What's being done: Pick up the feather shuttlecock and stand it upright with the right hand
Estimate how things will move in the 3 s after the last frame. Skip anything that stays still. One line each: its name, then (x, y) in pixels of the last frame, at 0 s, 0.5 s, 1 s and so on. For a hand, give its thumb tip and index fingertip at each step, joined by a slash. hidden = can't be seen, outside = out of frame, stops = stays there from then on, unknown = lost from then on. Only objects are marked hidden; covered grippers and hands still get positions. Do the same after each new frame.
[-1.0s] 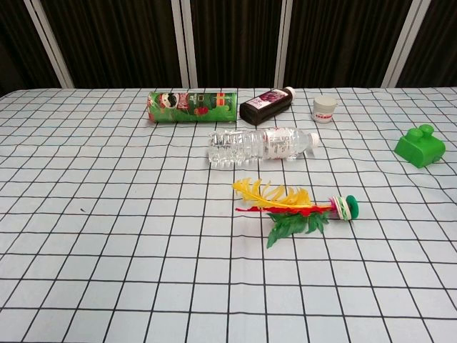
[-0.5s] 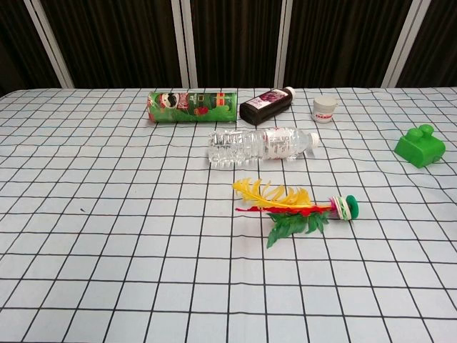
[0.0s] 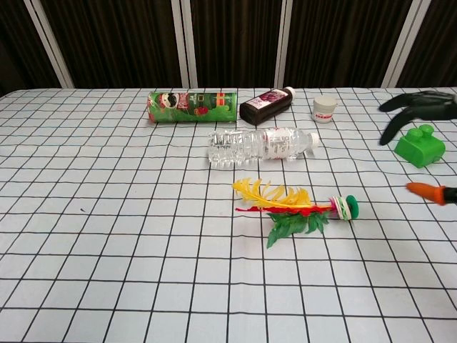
colorful feather shuttlecock: (296, 209) (296, 209) (296, 209) (296, 209) (295, 208) (315, 176) (361, 151)
right robot hand: (408, 186)/(382, 143) (304, 215)/(290, 181) (257, 226)/(252, 203) (250, 222)/(249, 207) (252, 205)/(252, 198) (307, 144)/(307, 134) (387, 115)/(379, 74)

